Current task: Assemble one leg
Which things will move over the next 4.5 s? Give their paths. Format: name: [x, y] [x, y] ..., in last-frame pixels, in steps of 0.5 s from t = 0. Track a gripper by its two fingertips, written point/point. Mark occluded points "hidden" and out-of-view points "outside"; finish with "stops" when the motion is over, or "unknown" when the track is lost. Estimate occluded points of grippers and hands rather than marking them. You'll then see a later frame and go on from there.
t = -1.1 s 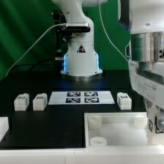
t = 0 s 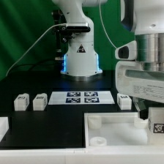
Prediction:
white square tabletop: [126, 133] [126, 133] [125, 132] [114, 128] [106, 125] [106, 126] stops
white table leg with markers: [157, 126] [158, 126] [157, 126] [139, 125] [122, 123] stops
gripper: [147, 119]/outside [143, 121]/outside [149, 121]/outside [133, 119]/[147, 125] [117, 118]/[125, 125] [111, 116]/[121, 127] [113, 112]/[127, 125] [115, 111]/[129, 123] [115, 111]/[129, 124] [114, 112]/[129, 124]

